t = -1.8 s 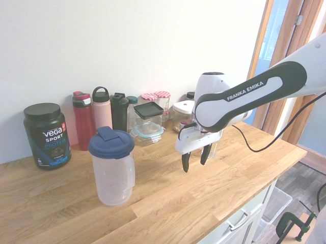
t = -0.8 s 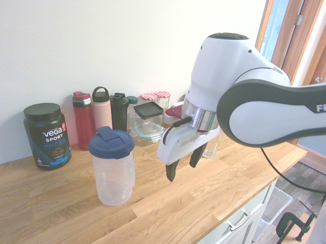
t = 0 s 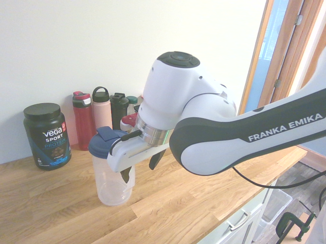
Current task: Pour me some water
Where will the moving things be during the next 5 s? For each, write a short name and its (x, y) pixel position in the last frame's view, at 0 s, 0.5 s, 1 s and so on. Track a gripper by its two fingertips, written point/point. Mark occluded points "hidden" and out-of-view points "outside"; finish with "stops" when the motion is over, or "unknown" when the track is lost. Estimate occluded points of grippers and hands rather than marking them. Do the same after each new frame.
clear plastic pitcher with blue lid: (113, 167) (113, 167) (113, 167) (113, 167) (113, 167) (132, 162) (176, 159) (224, 154) (261, 152) (267, 143) (273, 135)
robot gripper with black fingers: (126, 184)/(152, 170) (115, 183)/(142, 170) (119, 179)/(138, 170) (123, 176)/(135, 170) (125, 175)/(134, 170) (147, 167)/(156, 162) (193, 159)/(200, 154) (242, 152)/(246, 146) (281, 148)/(282, 143) (286, 138)/(287, 134) (292, 128)/(291, 124)

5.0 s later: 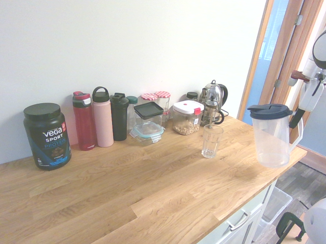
clear plastic pitcher with blue lid: (273, 135) (261, 130) (249, 125) (250, 126) (251, 123) (251, 121) (251, 121) (249, 117) (247, 114) (247, 126) (216, 140)
robot gripper with black fingers: (292, 128)/(291, 124) (275, 120)/(276, 116) (258, 112)/(260, 109) (256, 112)/(258, 109) (256, 110)/(258, 106) (256, 107)/(257, 104) (256, 108)/(257, 104) (256, 104)/(258, 100) (261, 102)/(262, 99) (263, 119)/(265, 115) (231, 136)/(235, 132)

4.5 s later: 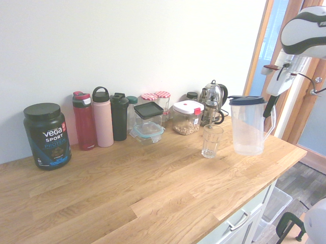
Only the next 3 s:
clear plastic pitcher with blue lid: (250, 125) (218, 139) (186, 153) (156, 166) (137, 165) (130, 163) (129, 163)
robot gripper with black fingers: (265, 117)/(267, 114) (233, 135)/(237, 131) (200, 153)/(207, 148) (169, 169)/(177, 164) (149, 169)/(158, 164) (142, 168)/(151, 162) (139, 169)/(151, 162)

